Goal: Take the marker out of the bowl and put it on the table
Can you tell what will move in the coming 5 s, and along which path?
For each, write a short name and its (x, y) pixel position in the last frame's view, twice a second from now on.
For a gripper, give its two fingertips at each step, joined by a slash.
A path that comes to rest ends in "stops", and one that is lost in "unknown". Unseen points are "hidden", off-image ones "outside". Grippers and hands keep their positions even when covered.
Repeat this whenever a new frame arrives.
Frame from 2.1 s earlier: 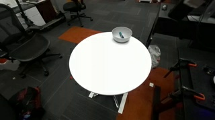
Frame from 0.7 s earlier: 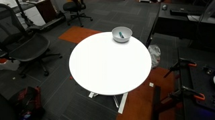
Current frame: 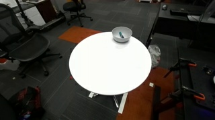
gripper: outside outside outside outside outside (140, 6)/(126, 8) (137, 13)/(124, 15) (134, 18)/(122, 20) (132, 21)/(121, 24) (129, 25)/(119, 27) (129, 26)/(119, 28)

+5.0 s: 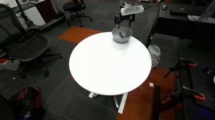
teal and black marker: (122, 36) (122, 36) (122, 36) (122, 36) (122, 36) (122, 36) (122, 36) (122, 36) (121, 31) (121, 24) (123, 22)
gripper: (129, 26)/(119, 28) (129, 29)/(119, 31) (128, 31)/(119, 33) (128, 32)/(119, 34) (128, 33)/(118, 35) (127, 34)/(118, 36) (124, 36)/(121, 37) (123, 36)/(121, 37) (121, 30)/(120, 31) (121, 24)/(119, 24) (122, 20)/(120, 21)

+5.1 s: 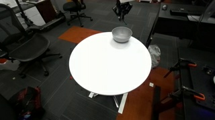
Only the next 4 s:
teal and black marker: (123, 21) (129, 23) (137, 33) (140, 43) (142, 52) (140, 57) (136, 59) stops
gripper: (122, 20)/(120, 20) (127, 21)/(125, 22) (135, 32)/(132, 33) (140, 42)/(138, 44) (140, 50)/(138, 51) (139, 55)/(137, 56) (137, 54)/(134, 55) (138, 49)/(129, 52) (137, 46)/(126, 50)

